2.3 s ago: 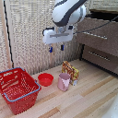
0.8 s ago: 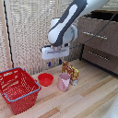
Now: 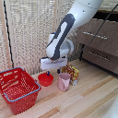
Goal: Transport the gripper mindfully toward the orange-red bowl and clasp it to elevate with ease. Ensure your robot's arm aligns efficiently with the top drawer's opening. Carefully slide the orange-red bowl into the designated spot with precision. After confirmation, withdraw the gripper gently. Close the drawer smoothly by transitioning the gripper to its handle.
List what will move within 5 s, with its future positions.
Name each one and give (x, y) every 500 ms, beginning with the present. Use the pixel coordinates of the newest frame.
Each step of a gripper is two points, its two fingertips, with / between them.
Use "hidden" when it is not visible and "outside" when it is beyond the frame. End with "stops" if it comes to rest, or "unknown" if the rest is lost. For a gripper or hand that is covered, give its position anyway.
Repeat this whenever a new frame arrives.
orange-red bowl: (46, 79) (46, 79) (46, 79) (48, 79) (47, 73) (48, 62) (49, 50) (51, 37) (57, 23) (66, 8) (76, 1)
yellow patterned snack box: (70, 73) (74, 73) (79, 75) stops
gripper: (59, 73)/(50, 75) (59, 77)/(50, 79) (59, 79)/(51, 81) (56, 80)/(55, 80) (56, 73)/(55, 73) (56, 63)/(56, 63) (57, 51)/(57, 51) (59, 38)/(59, 38) (64, 24)/(64, 24) (75, 9)/(74, 9) outside

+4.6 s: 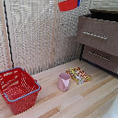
orange-red bowl: (68, 5) (77, 0) hidden hidden (101, 3) (102, 10) (102, 18) hidden hidden hidden hidden
gripper: (77, 6)/(77, 6) outside outside outside (112, 3)/(112, 3) (112, 11)/(111, 11) (111, 15)/(111, 15) (116, 12)/(108, 12) (116, 5)/(105, 4) outside/(104, 2) outside/(104, 1)

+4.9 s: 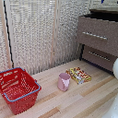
gripper: outside/(104, 2) outside outside outside outside/(103, 3) (112, 2)/(97, 11) (106, 10)/(94, 20) (101, 19)/(92, 30) (98, 25)/(91, 36) (97, 28)/(92, 39) (99, 28)/(94, 39)

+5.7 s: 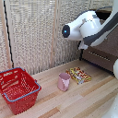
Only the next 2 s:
brown drawer with silver handle: (98, 33) (99, 32) (100, 31) (103, 29) (104, 28)
gripper: (97, 32)/(95, 37) (96, 35)/(96, 36) (97, 32)/(97, 33) (104, 30)/(103, 32) (110, 29)/(109, 31)

